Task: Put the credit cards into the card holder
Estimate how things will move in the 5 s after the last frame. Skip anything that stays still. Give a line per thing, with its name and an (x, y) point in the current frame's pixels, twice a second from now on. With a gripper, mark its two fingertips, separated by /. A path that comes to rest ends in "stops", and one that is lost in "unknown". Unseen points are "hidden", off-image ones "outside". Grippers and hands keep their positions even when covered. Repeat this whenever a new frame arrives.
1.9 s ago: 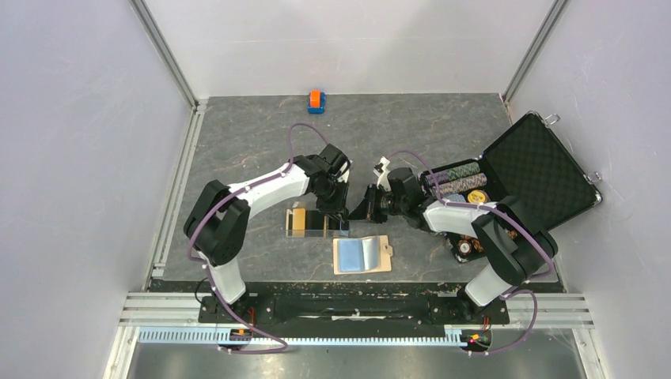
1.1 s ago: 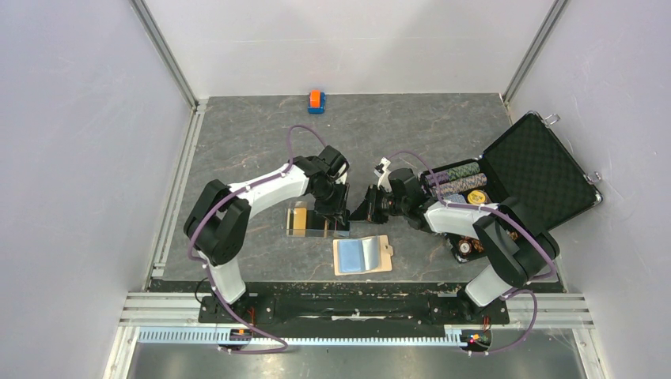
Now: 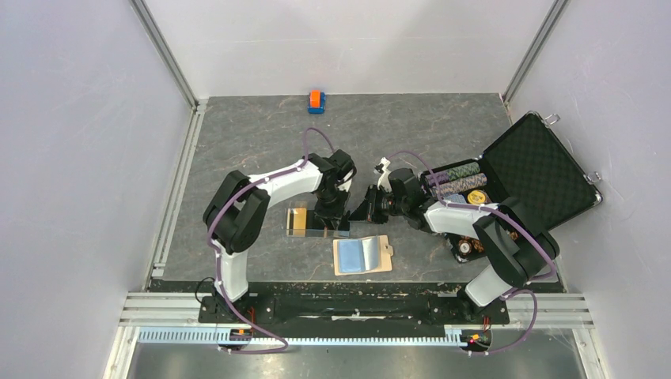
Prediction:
black credit card: (337, 221) (337, 221) (337, 221) (337, 221) (337, 221) (337, 221) (337, 221) (338, 207) (337, 196) stops
robot's left gripper: (331, 228)/(337, 230) (332, 229)/(332, 229) (335, 225)/(335, 225) (337, 225)/(338, 225) (335, 227)/(339, 228) (342, 224)/(342, 224) (347, 224)/(349, 225) (345, 222)/(345, 222) (331, 205)/(331, 205) (337, 205)/(338, 205) (329, 207)/(333, 205)
robot's right gripper: (350, 219)/(351, 219) (350, 219)/(351, 219) (350, 219)/(351, 219) (350, 219)/(351, 219) (351, 219)/(351, 219) (351, 219)/(352, 219) (351, 219)/(352, 219) (347, 218)/(357, 220) (346, 202)/(363, 203) (337, 194)/(337, 194) (339, 194)/(339, 194)

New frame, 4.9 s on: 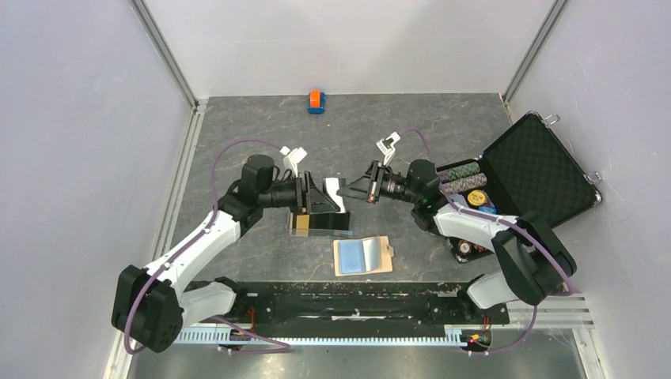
robot's left gripper: (330, 208)/(337, 208) (333, 200)/(333, 200) (334, 200)/(334, 200) (330, 201)/(333, 198) (327, 193)/(328, 191) (324, 201)/(326, 199) (328, 209)/(329, 207) (332, 209)/(332, 209) stops

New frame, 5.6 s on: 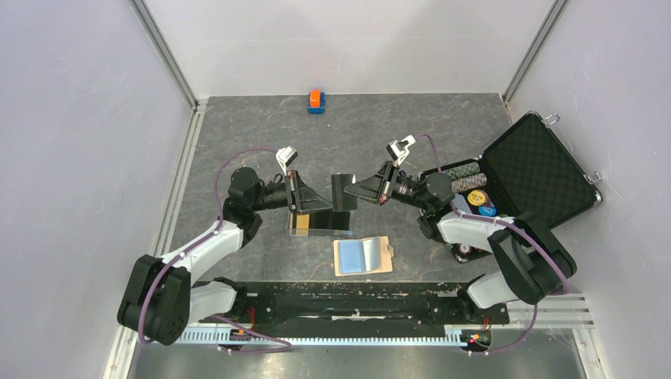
black credit card: (344, 192) (339, 198) (335, 205) (330, 211) (317, 211) (301, 208) (303, 214) (306, 223) (314, 224) (322, 221) (325, 224)
robot's left gripper: (333, 204)/(333, 203) (339, 200)/(339, 199) (336, 204)/(336, 204) (329, 211)/(329, 211) (321, 216)/(321, 216) (297, 212)/(297, 212) (302, 217)/(302, 217) (304, 226)/(304, 226) (312, 228)/(312, 228) (319, 224)/(319, 224) (321, 227)/(321, 227)
robot's right gripper: (344, 189)/(344, 189) (343, 193)/(343, 193) (338, 198)/(338, 198) (330, 210)/(331, 212) (329, 216)/(329, 216) (331, 214)/(331, 214) (335, 212)/(336, 213) (334, 203)/(349, 204) (344, 216)/(359, 215) (333, 221)/(335, 220) (327, 222)/(327, 222)

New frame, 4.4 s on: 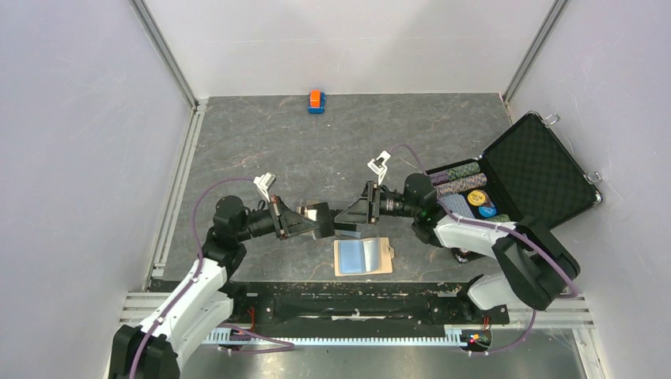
black credit card: (321, 220) (324, 223) (335, 231) (368, 247) (375, 260) (371, 253) (369, 252) (366, 256) (366, 259) (358, 261) (355, 258)
robot's left gripper: (318, 223)/(318, 223) (321, 227)/(321, 227) (320, 230)/(322, 228) (325, 260)/(326, 260) (330, 265)/(330, 265) (335, 262)/(335, 262) (338, 262)/(338, 262) (332, 262)/(333, 262) (322, 264)/(322, 264) (327, 266)/(327, 266) (328, 266)/(328, 266)
robot's right gripper: (336, 219)/(339, 218) (329, 221)/(329, 221) (333, 227)/(333, 227) (375, 252)/(375, 252) (377, 258)/(377, 258) (373, 251)/(373, 251) (371, 250)/(371, 250) (369, 254)/(369, 254) (369, 255)/(369, 255) (359, 258)/(359, 258) (356, 255)/(356, 255)

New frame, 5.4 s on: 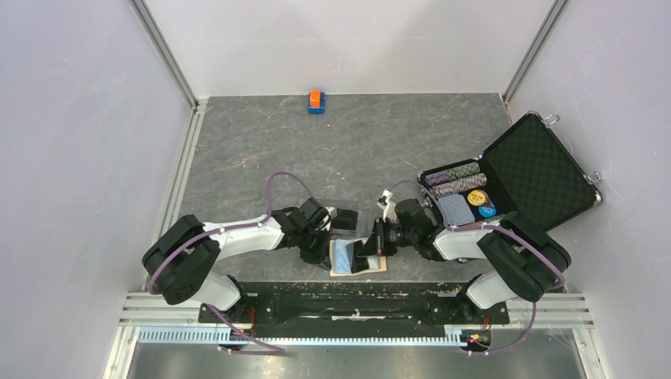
robot's left gripper: (330, 267)/(330, 267) (331, 268)/(331, 268) (331, 268)/(331, 268) (332, 268)/(332, 268) (332, 268)/(332, 268) (333, 269)/(333, 269) (333, 269)/(333, 269) (328, 261)/(332, 262) (332, 260)/(341, 260) (338, 262)/(344, 261) (340, 257)/(347, 256)
robot's right gripper: (359, 253)/(359, 253) (363, 253)/(363, 253) (366, 251)/(366, 251) (362, 252)/(362, 252) (354, 254)/(356, 254) (346, 252)/(355, 251) (347, 256)/(351, 257) (344, 257)/(359, 256) (351, 260)/(358, 260) stops

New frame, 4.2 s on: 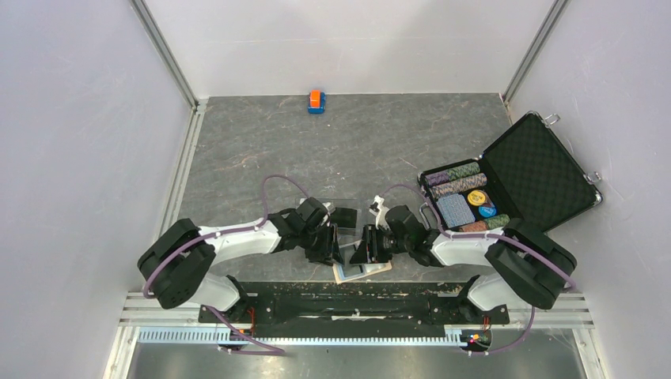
robot's left gripper: (334, 263)/(342, 262) (337, 261)/(345, 260) (344, 257)/(351, 255) (342, 258)/(350, 256) (335, 257)/(346, 254) (325, 258)/(335, 255) (334, 262)/(341, 260) (341, 267)/(348, 265) (340, 263)/(350, 261) (341, 268)/(350, 266) (349, 268)/(352, 268)
robot's right gripper: (351, 262)/(358, 261) (348, 261)/(364, 259) (350, 260)/(362, 259) (354, 264)/(363, 263) (355, 265)/(359, 265) (356, 269)/(360, 269) (359, 273)/(363, 274) stops

